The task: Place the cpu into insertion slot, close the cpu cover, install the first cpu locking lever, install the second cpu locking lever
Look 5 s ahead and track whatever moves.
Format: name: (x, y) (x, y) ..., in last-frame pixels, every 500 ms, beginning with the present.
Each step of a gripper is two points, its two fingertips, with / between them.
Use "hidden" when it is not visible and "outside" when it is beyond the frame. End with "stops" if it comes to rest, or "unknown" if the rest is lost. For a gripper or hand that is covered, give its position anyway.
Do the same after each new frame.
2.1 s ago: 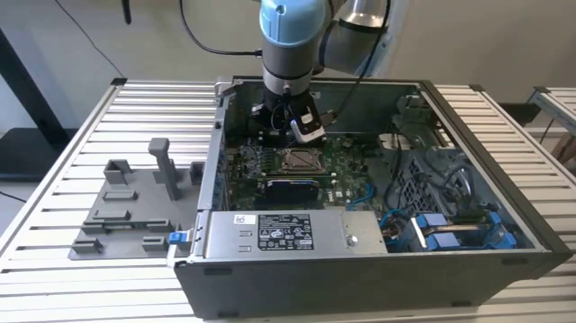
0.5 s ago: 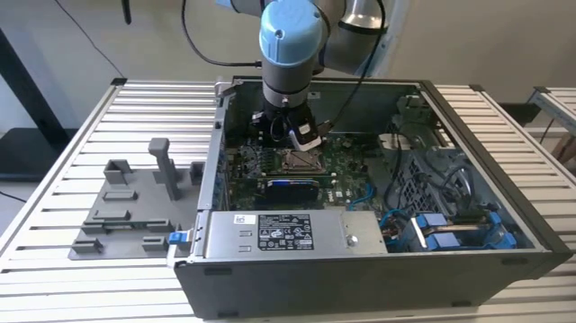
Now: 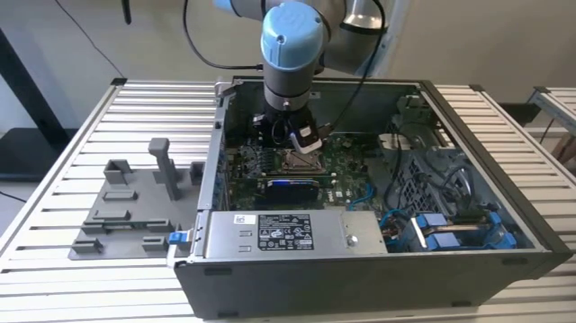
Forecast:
metal cpu locking lever: (287, 138) (288, 138) (289, 139) (290, 139) (292, 140) (294, 141) (295, 142) stops
gripper: (283, 144)/(282, 144) (284, 144)/(283, 144) (284, 145)/(284, 145) (286, 146)/(285, 146) (288, 148)/(288, 148) (290, 149)/(289, 149) (292, 149)/(292, 149) (295, 150)/(295, 150) (298, 149)/(298, 149) stops

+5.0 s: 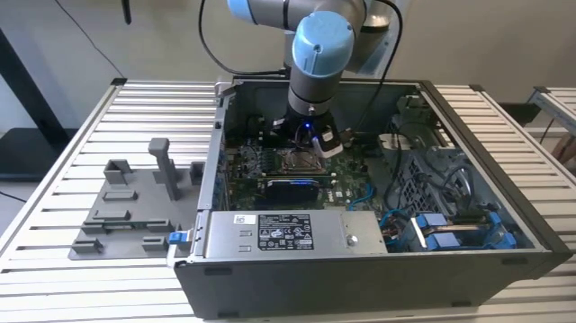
gripper: (299, 148)/(299, 147) (300, 147)/(299, 147) (301, 147)/(301, 147) (302, 148)/(301, 148) (302, 148)/(302, 148) (302, 147)/(302, 147) (302, 144)/(302, 144) (302, 141)/(302, 141) (302, 137)/(302, 137) (300, 134)/(300, 134) (296, 133)/(296, 133)

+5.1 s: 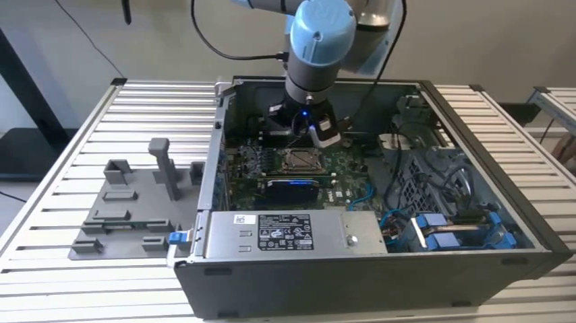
gripper: (295, 133)/(295, 133) (287, 134)/(287, 134) (286, 138)/(285, 138) (284, 141)/(283, 141) (283, 145)/(283, 145) (283, 147)/(283, 147) (285, 148)/(284, 148) (287, 148)/(287, 148) (290, 148)/(290, 148) stops

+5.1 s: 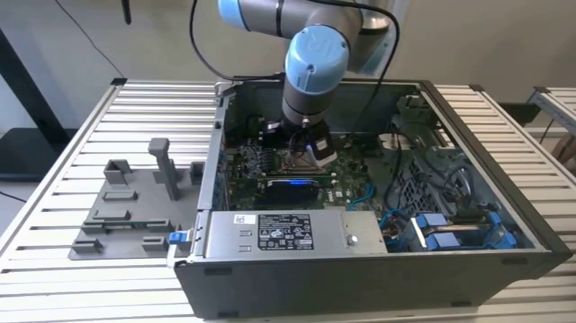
gripper: (294, 148)/(294, 148) (297, 148)/(297, 148) (300, 148)/(300, 148) (302, 147)/(301, 147) (302, 145)/(301, 145) (302, 143)/(301, 143) (301, 140)/(301, 140) (299, 138)/(298, 138) (295, 137)/(294, 137) (287, 137)/(287, 137) (283, 138)/(283, 138)

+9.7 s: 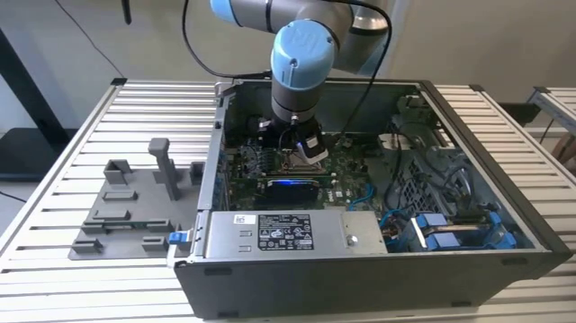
gripper: (288, 146)/(287, 146) (289, 147)/(289, 147) (290, 147)/(289, 147) (290, 147)/(290, 147) (291, 147)/(291, 147) (293, 148)/(292, 148) (294, 148)/(294, 148) (296, 148)/(296, 148) (298, 148)/(298, 148) stops

